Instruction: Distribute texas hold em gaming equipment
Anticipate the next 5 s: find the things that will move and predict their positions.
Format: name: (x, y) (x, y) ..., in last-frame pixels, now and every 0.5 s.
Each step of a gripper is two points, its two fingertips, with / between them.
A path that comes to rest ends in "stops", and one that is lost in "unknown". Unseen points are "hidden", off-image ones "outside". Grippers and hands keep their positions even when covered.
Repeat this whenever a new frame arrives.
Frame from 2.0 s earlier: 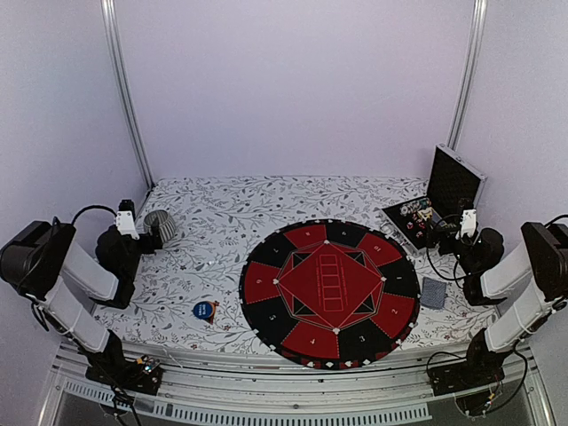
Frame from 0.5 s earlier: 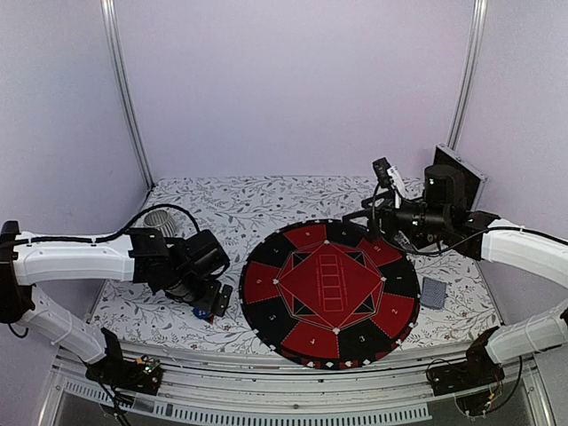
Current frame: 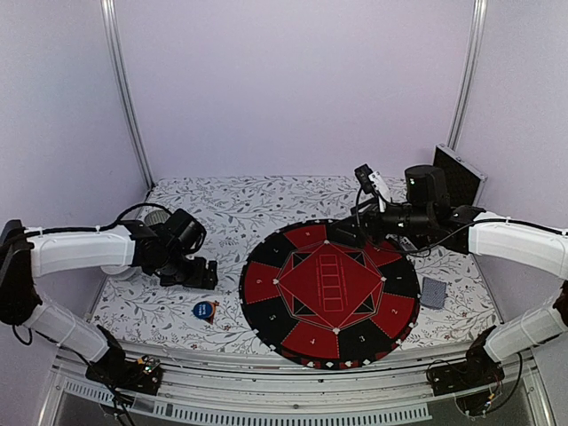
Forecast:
robot's left gripper: (183, 280)/(216, 282) (192, 269)/(221, 273) (197, 269)/(223, 273) (201, 268)/(220, 272) (201, 267)/(220, 271) (205, 255)/(223, 260) (236, 253)/(254, 264) (241, 263)/(258, 275) (241, 268)/(258, 281) (244, 270)/(260, 283) (244, 272)/(260, 286)
robot's right gripper: (331, 228)/(351, 212) (332, 232)/(352, 216) (332, 232)/(352, 217) (331, 229)/(352, 214) (329, 207)/(350, 197) (338, 187)/(357, 182) (345, 197)/(363, 188) (348, 179)/(367, 169) (349, 156)/(370, 155) (351, 150)/(373, 158) (363, 139)/(384, 151)

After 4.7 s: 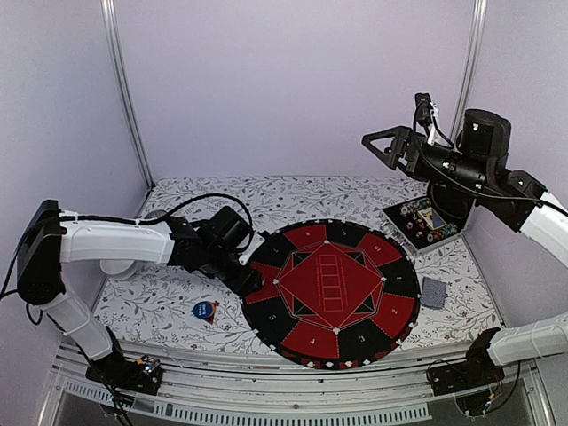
robot's left gripper: (244, 274)/(259, 287) (244, 271)/(259, 285) (238, 271)/(254, 284) (251, 256)/(267, 268) (255, 248)/(271, 259) (261, 240)/(276, 250) (256, 237)/(281, 253) (210, 244)/(242, 256) (181, 299)/(213, 307) (191, 307)/(213, 312) (194, 308)/(211, 311)
robot's right gripper: (363, 140)/(384, 152) (354, 139)/(376, 148) (355, 167)/(379, 163) (345, 197)/(369, 179) (346, 196)/(368, 176) (346, 197)/(368, 177) (346, 198)/(367, 178) (348, 205)/(369, 184) (347, 215)/(365, 193) stops

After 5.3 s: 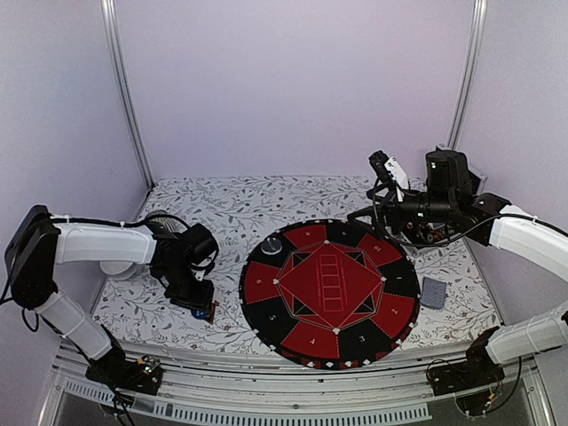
blue small blind button: (201, 310) (205, 291) hidden hidden hidden hidden hidden (310, 227) (346, 225) (347, 235) (347, 236)
robot's left gripper: (193, 308)/(210, 312) (200, 287)/(216, 293) (240, 257)/(254, 268) (241, 256)/(255, 268) (241, 256)/(255, 268) (241, 254)/(255, 266) (235, 247)/(263, 271) (234, 238)/(264, 259) (218, 258)/(248, 274) (213, 266)/(243, 282) (189, 292)/(221, 302)
robot's right gripper: (349, 218)/(367, 195) (341, 207)/(360, 193) (288, 234)/(295, 239) (255, 249)/(258, 256) (251, 253)/(254, 258) (250, 256)/(251, 257) (254, 254)/(254, 255) (333, 210)/(334, 210) (348, 227)/(349, 228) (352, 230)/(358, 234) (353, 205)/(365, 208)

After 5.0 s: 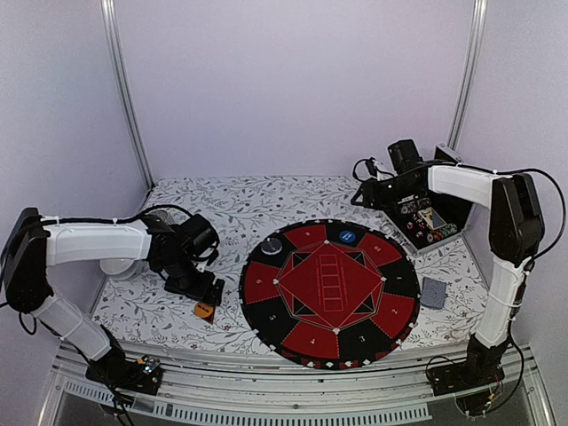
orange big blind button: (204, 309) (205, 309) (206, 309) (209, 307) (212, 304) (215, 294) (244, 265) (272, 234) (276, 224) (304, 224) (350, 243)
robot's left gripper: (188, 294)/(220, 303) (187, 304)/(210, 311) (192, 305)/(214, 311) (194, 307)/(212, 312) (203, 304)/(210, 306) (212, 296)/(213, 296) (232, 268)/(232, 269) (267, 227)/(267, 227) (269, 225)/(270, 225) (250, 224)/(275, 239) (201, 233)/(234, 242)
robot's right gripper: (353, 203)/(365, 206) (352, 203)/(364, 206) (352, 203)/(364, 206) (351, 204)/(363, 206) (351, 204)/(363, 206) (350, 205)/(362, 207) (313, 215)/(320, 211) (286, 227)/(284, 219) (285, 230)/(284, 229) (300, 224)/(300, 223) (372, 266)/(373, 266)

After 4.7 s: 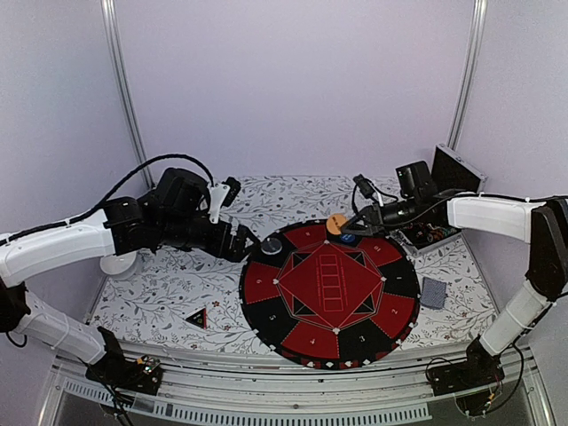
orange big blind button: (337, 224) (362, 260) (387, 296) (385, 313) stops
robot's left gripper: (227, 232)/(258, 243) (193, 239)/(225, 251) (187, 244)/(218, 259) (183, 247)/(214, 262) (182, 247)/(213, 262) (180, 247)/(211, 261) stops
robot's right gripper: (342, 231)/(342, 231) (390, 277)/(391, 277) (397, 301)/(398, 302) (387, 316)/(388, 317) (389, 306)/(398, 310) (379, 255)/(408, 255) (413, 252)/(448, 255) (427, 226)/(456, 234) (404, 196)/(419, 195) (407, 204)/(418, 201) (406, 207)/(414, 204)

